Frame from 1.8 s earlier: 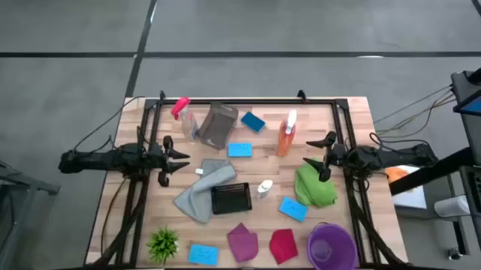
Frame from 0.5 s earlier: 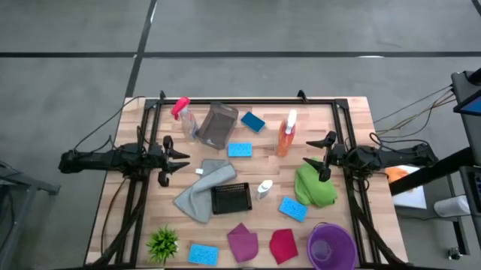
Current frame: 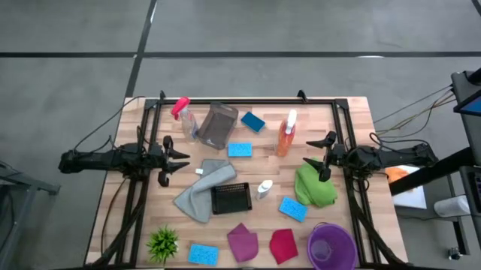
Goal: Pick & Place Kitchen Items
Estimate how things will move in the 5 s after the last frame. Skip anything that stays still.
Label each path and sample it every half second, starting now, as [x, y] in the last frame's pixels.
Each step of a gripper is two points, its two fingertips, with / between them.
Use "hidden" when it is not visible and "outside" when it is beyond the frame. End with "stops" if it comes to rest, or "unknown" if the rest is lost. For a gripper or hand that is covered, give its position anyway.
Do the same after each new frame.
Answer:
robot's left gripper: [190, 157]/[190, 163] [190, 157]/[190, 163] [190, 157]/[190, 163] [190, 157]/[190, 163] [190, 157]/[190, 163] [190, 157]/[190, 163] [190, 153]/[190, 160] [189, 148]/[190, 159] [184, 138]/[185, 155] [182, 126]/[185, 145] [181, 105]/[193, 120]
robot's right gripper: [302, 158]/[305, 144] [302, 158]/[305, 144] [302, 158]/[305, 144] [302, 158]/[305, 144] [303, 158]/[305, 144] [304, 153]/[308, 139] [303, 156]/[305, 142] [293, 166]/[294, 151] [284, 170]/[284, 153] [285, 170]/[285, 152] [294, 171]/[293, 153]

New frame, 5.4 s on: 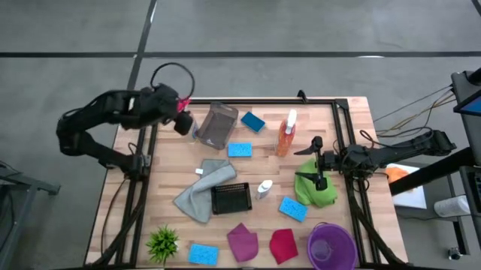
clear spray bottle with pink trigger: [186, 121] [186, 121] [186, 121] [186, 121] [185, 121] [182, 118] [183, 108] [194, 96] [204, 98] [213, 105] [219, 110]
robot's left gripper: [172, 99]/[189, 111] [166, 94]/[183, 102] [172, 101]/[189, 108] [174, 101]/[189, 108] [178, 103]/[184, 106] [172, 103]/[178, 106] [170, 86]/[174, 92] [185, 78]/[186, 85] [198, 82]/[198, 89] [207, 94]/[206, 101] [214, 94]/[213, 100]

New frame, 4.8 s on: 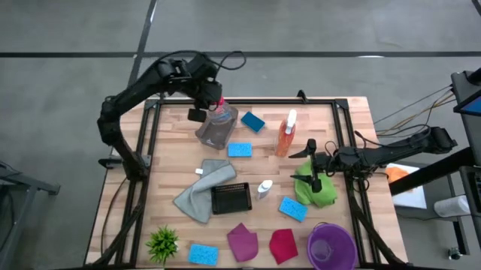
robot's left gripper: [214, 95]/[212, 102] [216, 95]/[214, 101] [219, 96]/[217, 102] [219, 89]/[218, 99] [217, 84]/[216, 95] [214, 76]/[214, 88] [223, 87]/[223, 99] [207, 107]/[208, 118] [195, 117]/[198, 128] [189, 120]/[193, 130] [188, 121]/[192, 131]
robot's right gripper: [290, 175]/[288, 158] [290, 177]/[288, 160] [290, 178]/[288, 161] [290, 178]/[288, 161] [290, 178]/[288, 161] [290, 178]/[288, 161] [290, 176]/[288, 159] [289, 175]/[287, 157] [275, 185]/[271, 167] [269, 195]/[263, 178] [268, 198]/[261, 182]

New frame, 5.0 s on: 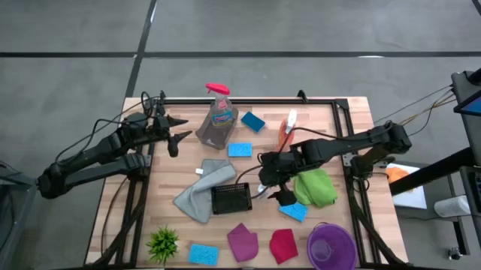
small white bottle: [264, 190] [264, 190] [264, 190] [264, 190] [265, 191] [256, 191] [240, 190] [221, 178] [222, 138] [219, 126] [219, 122]
robot's right gripper: [268, 198]/[261, 182] [267, 198]/[261, 182] [266, 195]/[262, 182] [265, 192]/[262, 185] [265, 190]/[263, 186] [258, 190]/[257, 185] [246, 187]/[244, 181] [231, 173]/[229, 168] [225, 132]/[225, 127] [215, 120]/[216, 115] [215, 115]/[216, 111]

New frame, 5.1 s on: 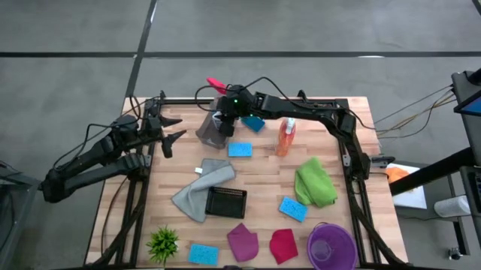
robot's right gripper: [216, 115]/[217, 111] [215, 118]/[218, 109] [207, 115]/[209, 105] [193, 134]/[192, 120] [213, 157]/[211, 142] [258, 133]/[262, 120] [287, 114]/[296, 106] [291, 115]/[301, 110] [285, 119]/[295, 114] [283, 121]/[293, 117] [285, 121]/[291, 118]

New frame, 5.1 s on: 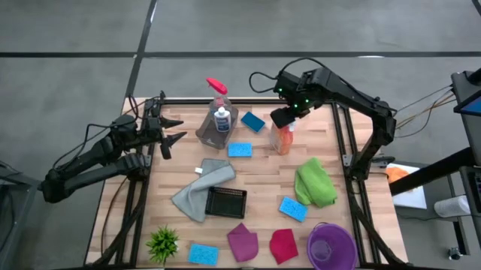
orange spray bottle: [283, 135] [273, 131] [264, 128] [254, 124] [233, 126] [219, 121] [219, 124] [221, 127] stops
robot's right gripper: [286, 121]/[290, 119] [289, 120]/[292, 118] [290, 118]/[292, 115] [275, 120]/[276, 116] [256, 121]/[257, 117] [241, 117]/[242, 113] [237, 118]/[237, 114] [239, 118]/[239, 114] [238, 118]/[239, 103] [220, 110]/[218, 91] [225, 119]/[224, 101]

